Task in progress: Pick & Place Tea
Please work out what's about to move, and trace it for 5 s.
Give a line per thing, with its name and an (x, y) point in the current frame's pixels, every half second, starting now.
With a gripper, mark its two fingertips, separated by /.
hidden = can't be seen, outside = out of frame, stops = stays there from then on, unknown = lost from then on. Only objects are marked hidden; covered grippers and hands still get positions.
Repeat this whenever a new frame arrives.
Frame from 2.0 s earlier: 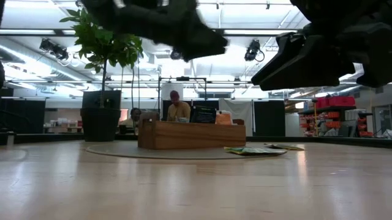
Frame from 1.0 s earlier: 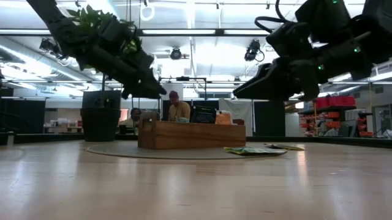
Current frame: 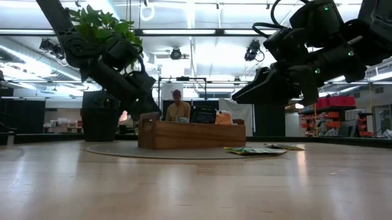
robot's left gripper: (156, 118)/(162, 115) (164, 128)/(171, 124) (157, 134)/(163, 131) (156, 141)/(162, 138) (158, 140)/(164, 137) (158, 141)/(161, 140) (160, 140)/(161, 140) (162, 139)/(162, 139) (165, 135)/(169, 133) (157, 142)/(163, 139) (165, 144)/(169, 142)

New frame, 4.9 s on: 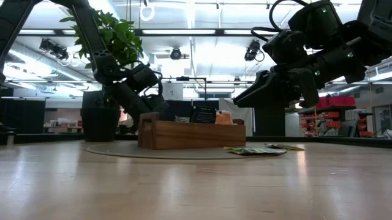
dark tea packet: hidden hidden hidden hidden hidden (164, 111) (182, 89) (195, 72) (198, 71) (202, 71) (207, 72)
yellow tea packet: (284, 147) (289, 147) (293, 147) stops
green and yellow tea packet: (255, 151) (265, 152) (275, 152) (281, 152) stops
round placemat: (186, 150) (192, 151) (196, 152) stops
robot's left gripper: (164, 144)/(169, 142) (165, 144)/(167, 143) (165, 141)/(166, 141) (163, 130)/(163, 130) (160, 111)/(160, 111) (164, 99)/(164, 99) (181, 74)/(181, 74) (191, 56)/(191, 56) (194, 53)/(194, 53) (194, 51)/(194, 51) (208, 18)/(208, 16)
robot's right gripper: (238, 104)/(234, 102) (238, 106)/(234, 103) (238, 107)/(234, 104) (238, 107)/(234, 104) (237, 80)/(234, 78) (217, 59)/(212, 61) (215, 57)/(210, 60) (212, 51)/(208, 55) (206, 55)/(203, 61) (203, 62)/(202, 63) (206, 68)/(205, 68)

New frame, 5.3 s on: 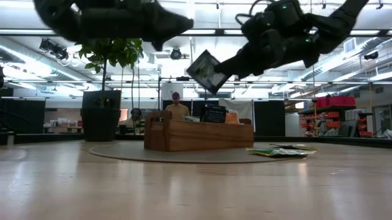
dark tea packet: (209, 72) (210, 42) (208, 35) (207, 36) (206, 37) (205, 46) (200, 68) (195, 88) (192, 105) (194, 112) (194, 116)
robot's left gripper: (194, 25)/(193, 22) (174, 25)/(173, 22) (183, 31)/(182, 22) (188, 36)/(188, 27) (195, 36)/(195, 30) (195, 35)/(195, 34) (191, 61)/(191, 61) (185, 79)/(185, 79) (188, 95)/(188, 95) (188, 103)/(188, 103) (188, 105)/(188, 105)
robot's right gripper: (215, 68)/(215, 68) (217, 40)/(217, 40) (216, 33)/(216, 33) (215, 34)/(215, 34) (212, 34)/(212, 34) (212, 36)/(212, 37) (217, 51)/(214, 57) (239, 48)/(238, 52) (246, 55)/(246, 59) stops

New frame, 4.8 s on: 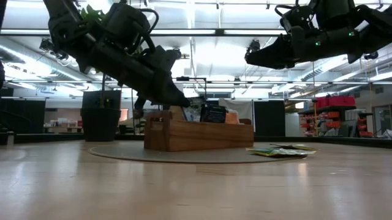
dark tea packet: (194, 112) (193, 121) (192, 127) stops
yellow tea packet: (294, 147) (293, 147) (293, 147) (293, 147) (293, 147) (293, 147) (293, 147) (292, 147) (291, 146) (290, 142) (287, 124)
robot's left gripper: (188, 104)/(188, 104) (189, 107)/(189, 106) (190, 103)/(195, 99) (195, 69)/(198, 65) (177, 73)/(177, 69) (173, 75)/(173, 70) (173, 76)/(173, 71) (173, 76)/(173, 72) (172, 80)/(172, 76) (172, 80)/(172, 76) (173, 77)/(173, 73)
robot's right gripper: (247, 58)/(246, 61) (247, 58)/(246, 61) (247, 59)/(246, 62) (251, 44)/(247, 50) (265, 66)/(261, 72) (275, 113)/(276, 117) (291, 136)/(292, 136) (290, 145)/(292, 145) (290, 153)/(292, 153) (289, 147)/(289, 147) (287, 125)/(287, 125)

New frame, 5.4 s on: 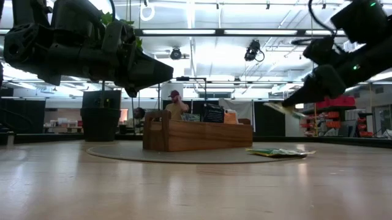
yellow tea packet: (284, 110) (271, 92) (259, 73) (239, 67) (227, 68) (219, 69) (209, 75) (178, 96) (166, 94) (171, 107) (169, 115)
robot's left gripper: (173, 76)/(173, 70) (184, 60)/(185, 52) (205, 45)/(207, 33) (209, 62)/(212, 44) (208, 67)/(211, 52) (209, 63)/(209, 62) (198, 69)/(198, 69) (172, 85)/(172, 85) (161, 84)/(161, 84) (166, 97)/(166, 97) (166, 102)/(166, 102)
robot's right gripper: (282, 104)/(282, 104) (277, 63)/(277, 63) (262, 60)/(262, 60) (236, 54)/(236, 54) (220, 53)/(220, 53) (218, 53)/(218, 52) (224, 53)/(225, 49) (242, 66)/(243, 61) (257, 72)/(257, 69) stops

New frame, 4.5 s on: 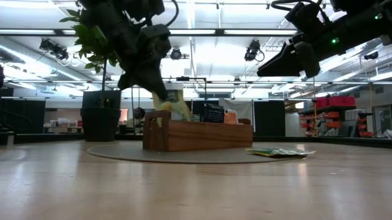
yellow tea packet: (171, 107) (169, 115) (167, 119) (168, 119) (170, 117) (167, 122) stops
robot's left gripper: (166, 97)/(166, 97) (166, 102)/(166, 102) (165, 110)/(165, 110) (166, 108)/(166, 108) (166, 108)/(167, 108) (166, 109)/(172, 105) (192, 67)/(198, 63) (170, 34)/(155, 17) (168, 35)/(153, 20) (176, 42)/(165, 32) (178, 39)/(168, 29)
robot's right gripper: (257, 73)/(258, 69) (257, 74)/(259, 70) (258, 75)/(259, 71) (258, 75)/(259, 71) (258, 76)/(259, 72) (259, 77)/(260, 73) (258, 64)/(255, 64) (289, 64)/(281, 70) (298, 107)/(288, 110) (289, 133)/(281, 132) (282, 145)/(275, 142)

